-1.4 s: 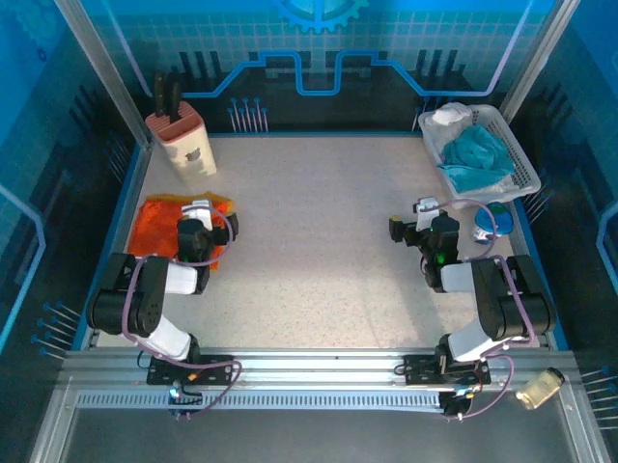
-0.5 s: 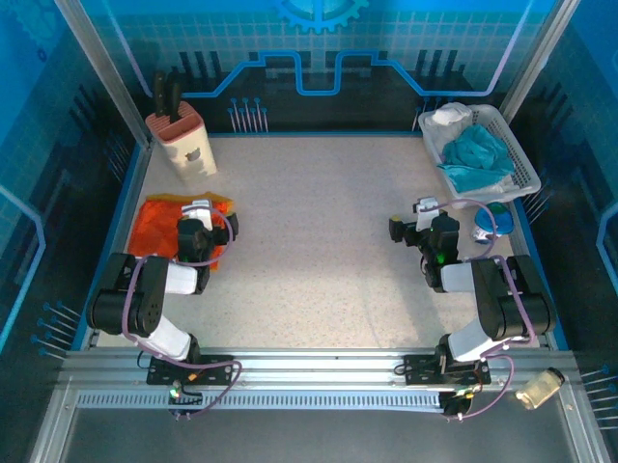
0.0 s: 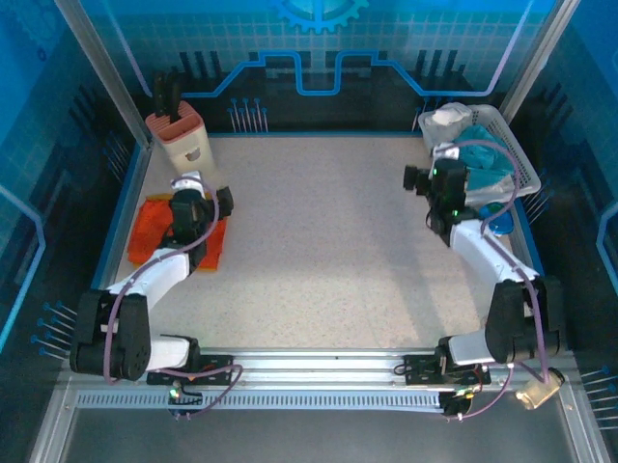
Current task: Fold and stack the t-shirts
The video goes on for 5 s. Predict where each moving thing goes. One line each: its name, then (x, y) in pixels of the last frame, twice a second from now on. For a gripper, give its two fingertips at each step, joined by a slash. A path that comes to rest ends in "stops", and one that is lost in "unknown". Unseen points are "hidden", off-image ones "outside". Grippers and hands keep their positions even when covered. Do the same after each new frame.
teal t-shirt: (476, 159) (476, 158) (476, 158) (476, 153) (459, 160) (403, 208) (357, 245) (333, 263) stops
robot's left gripper: (189, 197)/(221, 190) (210, 217)/(237, 210) (214, 238)/(240, 230) (215, 247)/(241, 239) (221, 248)/(245, 239) (215, 239)/(241, 228) (215, 244)/(239, 233) (243, 277)/(267, 269) stops
robot's right gripper: (416, 169)/(452, 172) (442, 156)/(469, 171) (452, 169)/(457, 173) (459, 165)/(460, 166) (405, 150)/(406, 150) (293, 223)/(293, 222) (269, 250)/(299, 227) (350, 228)/(384, 227) (377, 226)/(403, 238) (370, 226)/(379, 230) (379, 219)/(380, 219)

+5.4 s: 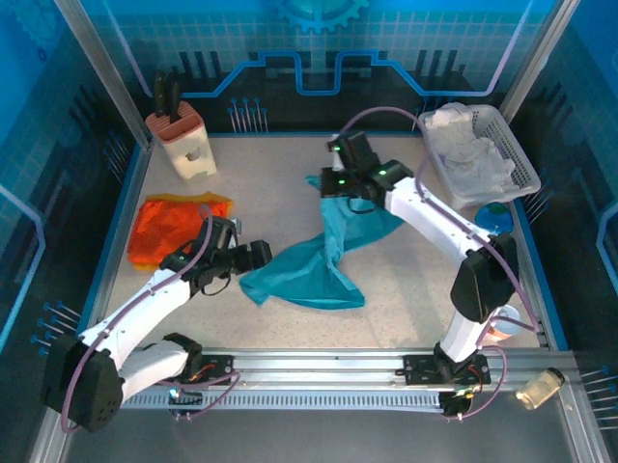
teal t-shirt: (324, 252) (301, 243) (301, 243) (302, 242) (313, 231) (340, 200) (317, 225) (313, 231) (309, 237) stops
robot's left gripper: (240, 262)/(267, 254) (234, 267)/(261, 259) (228, 262)/(253, 252) (239, 251)/(256, 245) (249, 236)/(250, 236) (252, 217)/(252, 217) (239, 244)/(239, 244) (231, 254)/(245, 248) (276, 279)/(295, 278) (295, 301)/(315, 301) (303, 299)/(303, 299)
robot's right gripper: (325, 184)/(326, 184) (278, 228)/(307, 221) (337, 277)/(366, 271) (344, 299)/(366, 296) (370, 260)/(371, 260) (359, 147)/(360, 147) (366, 280)/(367, 279) (346, 297)/(376, 286) (381, 260)/(411, 269) (396, 263)/(416, 276) (402, 202)/(403, 202)

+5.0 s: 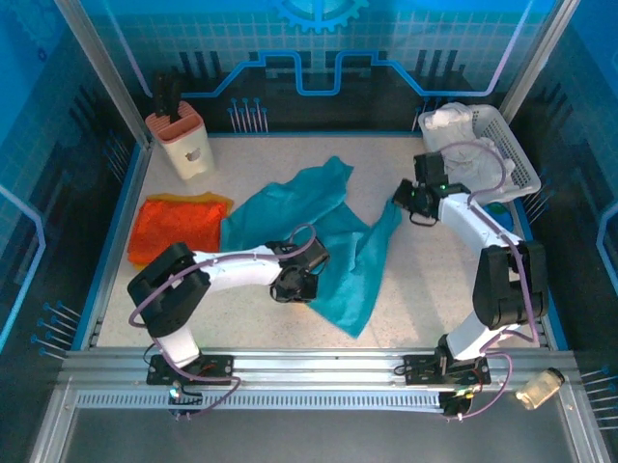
teal t-shirt: (311, 240) (329, 231) (328, 233) (327, 234) (330, 238) (330, 246) (330, 246) (333, 246) (333, 249) (334, 253) (334, 258)
robot's left gripper: (304, 299)/(304, 299) (337, 283)/(351, 283) (283, 240)/(299, 238) (267, 239)/(280, 237) (277, 270)/(288, 265) (249, 229)/(263, 224) (251, 238)/(259, 236) (246, 238)/(246, 238) (225, 264)/(233, 260) (240, 205)/(255, 201) (271, 184)/(285, 183)
robot's right gripper: (402, 200)/(403, 200) (412, 178)/(434, 188) (377, 218)/(408, 227) (359, 266)/(386, 276) (398, 252)/(423, 269) (398, 242)/(426, 254) (391, 248)/(417, 259) (395, 248)/(417, 262) (412, 257)/(436, 276) (403, 241)/(431, 256) (407, 242)/(437, 256)

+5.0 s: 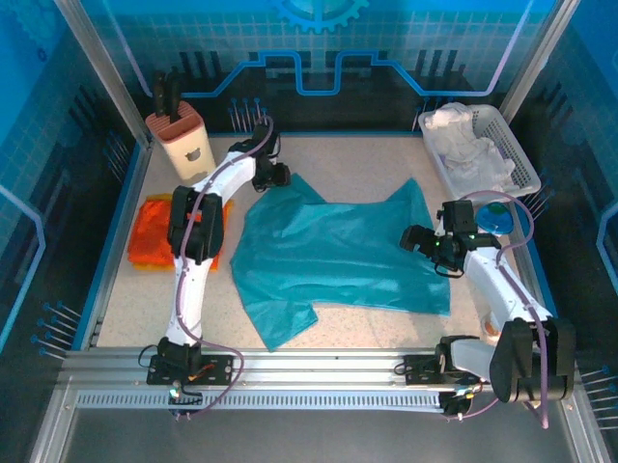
teal t-shirt: (334, 258) (334, 258) (328, 251) (323, 242) stops
robot's left gripper: (271, 185)/(284, 183) (289, 183)/(303, 184) (281, 178)/(281, 178) (258, 161)/(266, 156) (254, 180)/(270, 171) (246, 246)/(264, 239) (242, 320)/(262, 313) (246, 337)/(262, 328) (248, 337)/(256, 333) (259, 331)/(259, 331) (259, 330)/(277, 322)
robot's right gripper: (407, 242)/(437, 256) (406, 243)/(435, 257) (402, 250)/(432, 264) (402, 252)/(432, 266) (407, 258)/(434, 272) (412, 261)/(439, 280) (415, 269)/(439, 286) (420, 278)/(441, 293) (423, 282)/(435, 290) (427, 281)/(428, 282) (427, 274)/(428, 274)

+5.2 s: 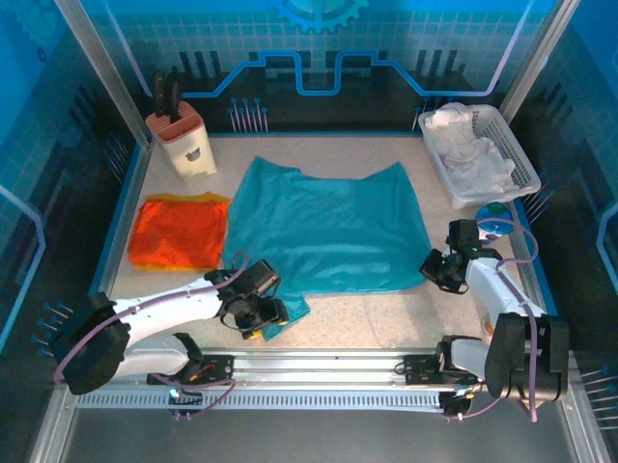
teal t-shirt: (323, 240) (323, 237) (323, 235) (327, 200) (329, 176) (325, 210) (333, 253) (335, 262) (335, 263) (336, 264) (336, 269)
robot's left gripper: (261, 332)/(282, 323) (265, 333)/(271, 330) (269, 321)/(269, 321) (271, 190)/(271, 190) (234, 128)/(235, 128) (193, 134)/(193, 134) (239, 145)/(240, 145) (275, 184)/(275, 183) (281, 172)/(282, 172) (270, 196)/(271, 195) (269, 230)/(269, 230)
robot's right gripper: (427, 274)/(428, 274) (427, 275)/(427, 275) (425, 277)/(426, 278) (433, 197)/(434, 197) (469, 150)/(469, 150) (496, 171)/(497, 171) (466, 163)/(467, 164) (420, 194)/(421, 195) (420, 185)/(421, 186) (423, 214)/(424, 214) (427, 220)/(427, 221)

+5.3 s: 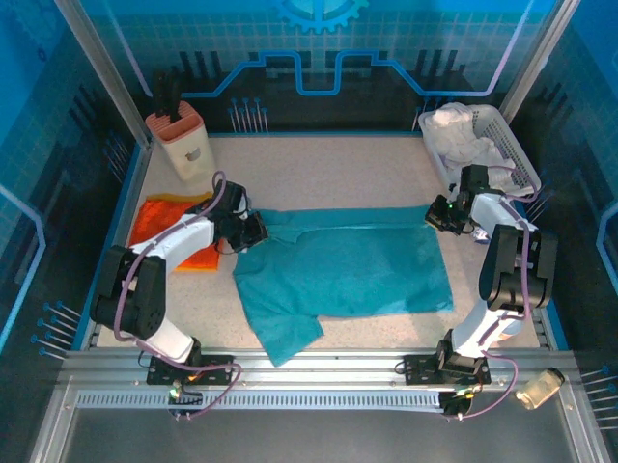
blue-lidded jar: (492, 223) (492, 223) (492, 223) hidden hidden (491, 229) hidden hidden (477, 287) stops
robot's left gripper: (265, 237)/(265, 237) (255, 252)/(267, 244) (254, 239)/(265, 234) (268, 212)/(277, 207) (248, 217)/(255, 212) (244, 197)/(253, 192) (249, 249)/(261, 243) (248, 292)/(260, 286) (260, 334)/(272, 329) (266, 356)/(280, 350) (270, 354)/(279, 350)
robot's right gripper: (428, 221)/(428, 222) (427, 220)/(435, 226) (412, 217)/(434, 230) (399, 201)/(418, 213) (404, 204)/(420, 217) (400, 194)/(422, 211) (407, 224)/(435, 240) (408, 237)/(437, 252) (416, 247)/(442, 264) (421, 258)/(448, 277) (428, 273)/(450, 289)

